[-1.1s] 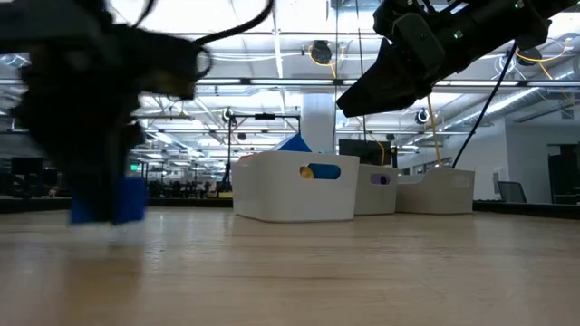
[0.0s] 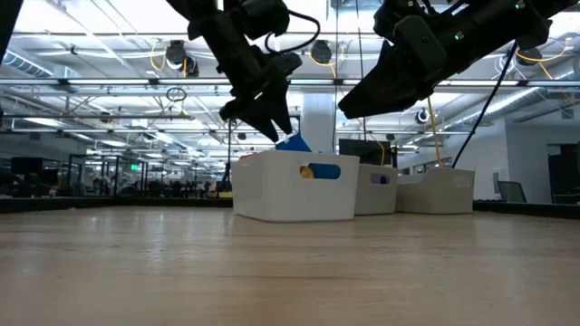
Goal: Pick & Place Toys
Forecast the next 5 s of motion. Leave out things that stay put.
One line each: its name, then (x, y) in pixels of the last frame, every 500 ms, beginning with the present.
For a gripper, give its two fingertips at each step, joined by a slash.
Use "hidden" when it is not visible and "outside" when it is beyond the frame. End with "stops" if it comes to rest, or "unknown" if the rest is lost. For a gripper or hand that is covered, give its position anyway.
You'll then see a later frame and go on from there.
robot's left gripper: (279, 138)/(291, 131) (259, 65)/(264, 48) outside (133, 95)/(116, 80) (120, 67)/(98, 52) (122, 67)/(101, 60) stops
robot's right gripper: (339, 107)/(345, 116) (370, 59)/(369, 77) outside/(451, 34) (486, 13)/(459, 44) (493, 43)/(466, 71) (489, 83)/(462, 98) (487, 73)/(460, 87) stops

